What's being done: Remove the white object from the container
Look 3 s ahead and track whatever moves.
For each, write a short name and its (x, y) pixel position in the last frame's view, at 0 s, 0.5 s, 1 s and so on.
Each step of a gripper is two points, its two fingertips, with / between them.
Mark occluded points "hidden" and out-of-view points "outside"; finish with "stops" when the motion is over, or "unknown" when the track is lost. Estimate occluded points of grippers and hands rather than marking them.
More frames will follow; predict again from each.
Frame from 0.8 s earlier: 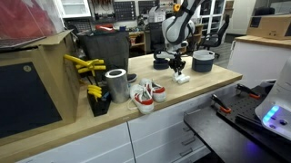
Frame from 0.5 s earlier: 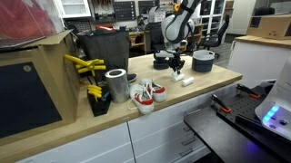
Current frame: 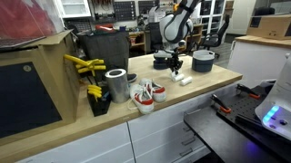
gripper: (177, 74)/(174, 73) (175, 74)/(172, 73) (176, 74)/(170, 72) (179, 65)/(168, 63) (185, 48)/(172, 49) (189, 36)/(177, 39) (188, 30)/(180, 33)

